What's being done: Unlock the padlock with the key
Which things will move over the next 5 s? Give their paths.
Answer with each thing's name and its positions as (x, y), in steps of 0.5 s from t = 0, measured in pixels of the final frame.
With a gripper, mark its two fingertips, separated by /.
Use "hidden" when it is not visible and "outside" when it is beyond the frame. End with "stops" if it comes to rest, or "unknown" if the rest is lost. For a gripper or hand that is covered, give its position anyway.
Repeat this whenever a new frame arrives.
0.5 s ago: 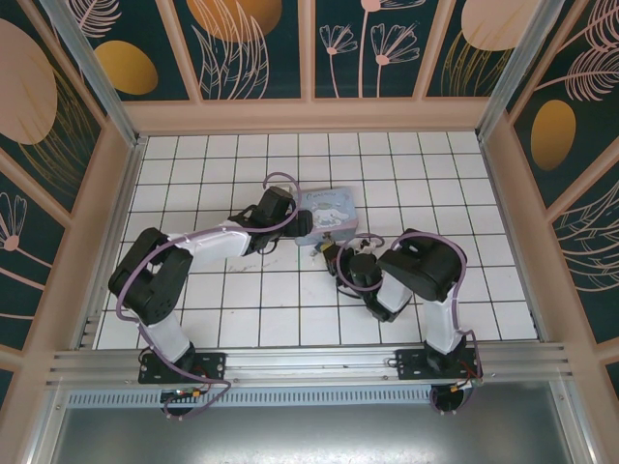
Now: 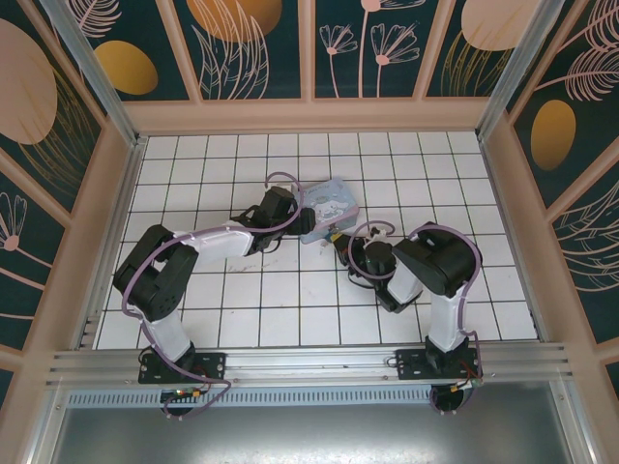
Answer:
small teal padlock: (332, 232) (335, 229) (338, 226) (340, 223) (344, 219) (348, 215) (338, 229) (312, 275) (310, 289) (315, 293) (317, 295)
small silver keys: (326, 241) (329, 237) (333, 234) (337, 230) (340, 228) (344, 227) (333, 239) (310, 287) (307, 300) (310, 304) (311, 305)
robot's left gripper: (282, 218)/(307, 217) (282, 218)/(307, 217) (285, 218)/(309, 217) (288, 216)/(312, 215) (290, 215)/(314, 214) (290, 215)/(314, 214) (287, 214)/(315, 213) (277, 218)/(308, 218) (264, 220)/(296, 219) (248, 213)/(281, 209) (211, 185)/(250, 181)
robot's right gripper: (335, 237)/(335, 237) (334, 238)/(334, 238) (337, 235)/(337, 236) (344, 229)/(344, 229) (347, 219)/(347, 219) (354, 219)/(354, 219) (343, 226)/(343, 226) (313, 281)/(313, 281) (317, 295)/(321, 297) (341, 254)/(361, 267) (375, 190)/(407, 203)

